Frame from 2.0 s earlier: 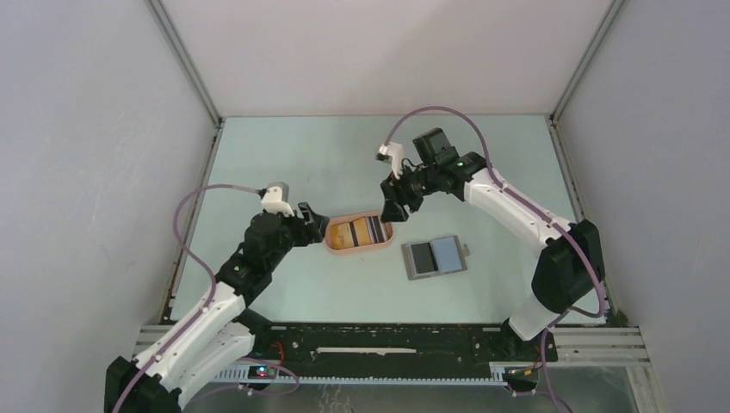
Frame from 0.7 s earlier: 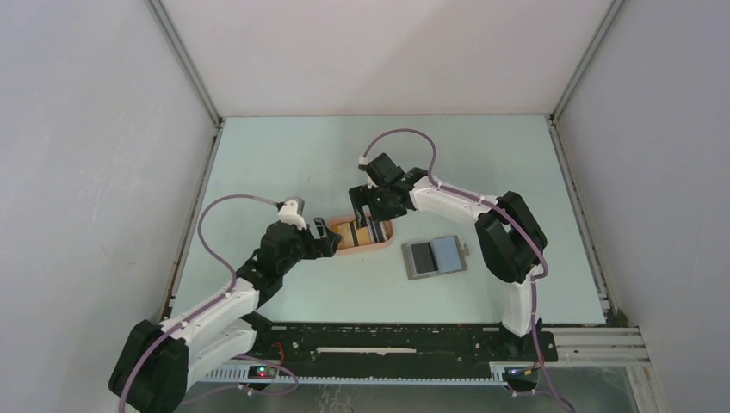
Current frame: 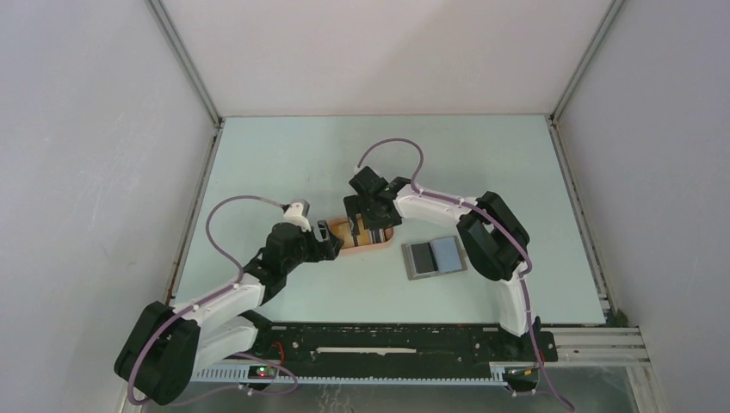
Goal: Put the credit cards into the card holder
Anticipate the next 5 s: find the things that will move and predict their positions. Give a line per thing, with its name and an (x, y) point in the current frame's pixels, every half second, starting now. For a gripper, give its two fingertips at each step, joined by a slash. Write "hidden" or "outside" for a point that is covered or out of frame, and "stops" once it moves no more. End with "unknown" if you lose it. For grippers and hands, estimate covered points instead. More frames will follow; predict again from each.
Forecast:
robot's right gripper: (357, 234)/(384, 227) (356, 234)/(381, 231) (355, 233)/(375, 234) (352, 228)/(368, 232) (349, 231)/(364, 237) (347, 232)/(362, 236) (354, 228)/(366, 232) (362, 226)/(371, 230) (370, 227)/(371, 227) (372, 225)/(373, 225) (375, 226)/(375, 226)

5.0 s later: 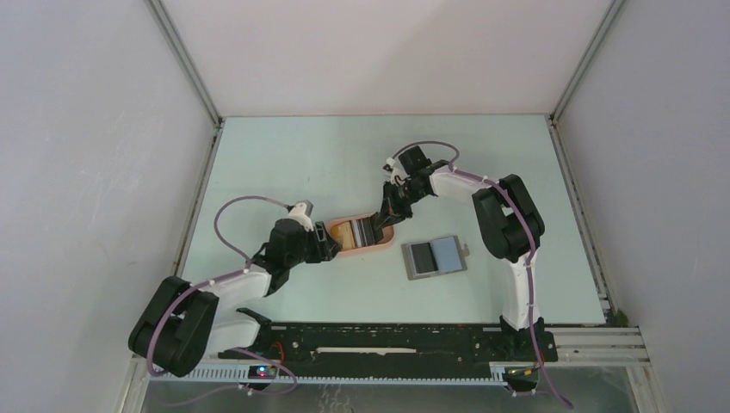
black credit card: (378, 227) (377, 218) (379, 216) (384, 222) (386, 224) (386, 226) (383, 241) (410, 252) (418, 245) stops
robot's left gripper: (328, 247)/(340, 246) (320, 238)/(336, 238) (340, 232)/(352, 236) (365, 232)/(371, 239) (375, 224)/(378, 227) (381, 219)/(381, 219) (377, 235)/(377, 235) (406, 250)/(406, 250) (414, 242)/(414, 242) (421, 240)/(421, 240) (418, 245)/(418, 245)
robot's right gripper: (377, 227)/(377, 227) (382, 215)/(382, 215) (386, 217)/(386, 217) (389, 221)/(389, 221) (390, 221)/(390, 221) (392, 223)/(391, 220) (429, 227)/(436, 203) (442, 234)/(454, 223) (450, 248)/(453, 247) (454, 254)/(456, 253) (455, 254)/(456, 253)

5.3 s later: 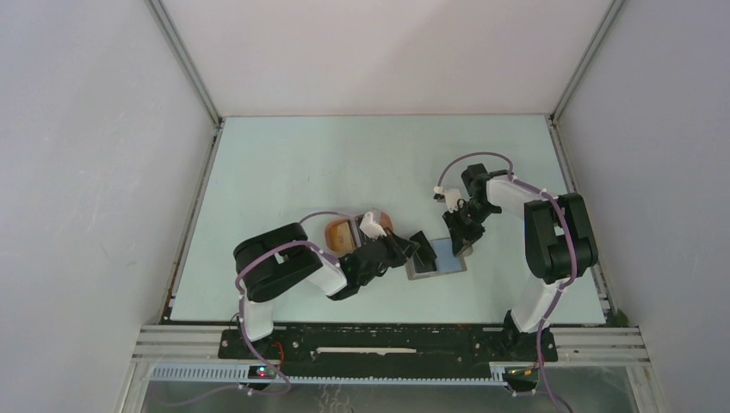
black credit card: (422, 248) (422, 248) (421, 250) (421, 251) (421, 252) (424, 255) (426, 257) (428, 258) stops
robot's left gripper: (418, 244)/(418, 244) (418, 244)/(418, 244) (418, 245)/(418, 245) (416, 247)/(416, 247) (418, 248)/(418, 248) (419, 251)/(419, 251) (424, 252)/(424, 252) (428, 254)/(428, 254) (431, 254)/(431, 254) stops
robot's right gripper: (455, 254)/(456, 253) (454, 255)/(456, 254) (454, 255)/(456, 254) (454, 255)/(456, 254) (454, 255)/(455, 255) (454, 255)/(455, 255) (451, 254)/(456, 252) (449, 252)/(454, 249) (449, 250)/(455, 247) (447, 246)/(454, 241) (444, 244)/(444, 244)

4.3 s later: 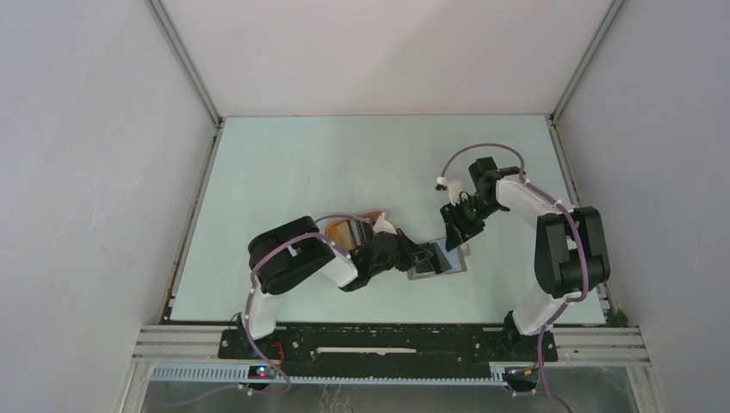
black credit card: (431, 258) (432, 258) hidden hidden hidden hidden hidden (445, 257) stops
robot's left gripper: (431, 253)/(431, 253) (432, 252)/(432, 252) (434, 253)/(435, 252) (435, 253)/(436, 252) (435, 251)/(437, 250) (435, 251)/(437, 250) (435, 251)/(437, 250) (435, 251)/(437, 250) (430, 243)/(432, 242) (395, 224)/(401, 226) (343, 219)/(370, 227)
robot's right gripper: (448, 249)/(455, 244) (446, 237)/(447, 236) (437, 274)/(437, 274) (424, 267)/(424, 267) (425, 260)/(425, 260) (431, 259)/(431, 259) (436, 258)/(436, 258) (444, 258)/(444, 258) (454, 225)/(454, 223) (443, 239)/(453, 219) (443, 243)/(456, 236)

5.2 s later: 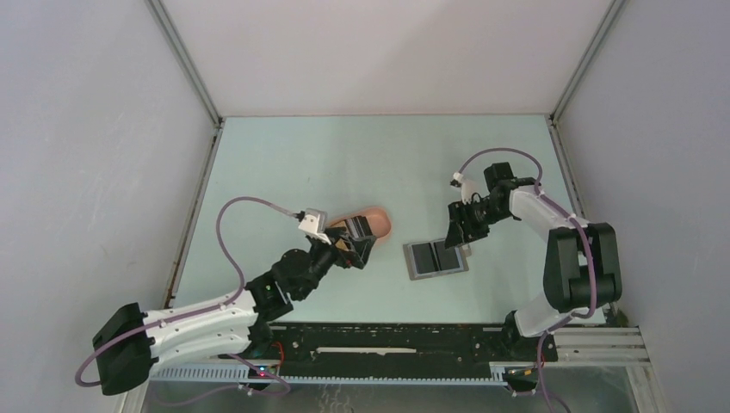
black credit card: (447, 256) (447, 256) (446, 255) (443, 254) (441, 253) (438, 253) (430, 255) (427, 258) stops
robot's left gripper: (347, 228)/(373, 235) (366, 239)/(387, 248) (379, 249)/(397, 258) (385, 258)/(401, 266) (388, 258)/(404, 267) (388, 258)/(404, 267) (381, 250)/(398, 258) (356, 245)/(377, 253) (336, 239)/(358, 244) (319, 239)/(338, 238) (318, 243)/(334, 241)
robot's right gripper: (445, 247)/(456, 244) (449, 250)/(459, 249) (448, 253)/(459, 252) (448, 252)/(453, 252) (444, 248)/(448, 249) (438, 249)/(442, 250) (421, 257)/(427, 258) (419, 259)/(425, 259) (411, 240)/(415, 236) (366, 219)/(374, 211) (358, 224)/(369, 219)

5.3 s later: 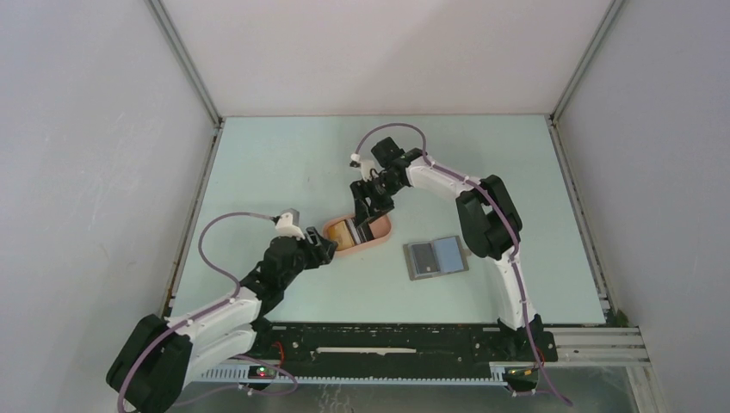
black credit card: (365, 230) (365, 232) (367, 232) (368, 232) (370, 232) (372, 232) (372, 230) (372, 228) (379, 225) (388, 225) (400, 233)
robot's left gripper: (320, 245)/(335, 243) (325, 248)/(336, 246) (328, 247)/(337, 245) (331, 246)/(340, 245) (333, 246)/(341, 245) (333, 246)/(341, 245) (333, 247)/(341, 246) (332, 248)/(340, 247) (327, 244)/(338, 243) (337, 235)/(347, 237) (369, 249)/(379, 264)
robot's right gripper: (356, 227)/(368, 222) (353, 229)/(366, 225) (350, 231)/(361, 230) (347, 229)/(358, 232) (343, 236)/(355, 238) (352, 230)/(363, 232) (360, 225)/(369, 228) (370, 227)/(370, 227) (378, 215)/(378, 215) (392, 228)/(392, 228) (404, 233)/(404, 233)

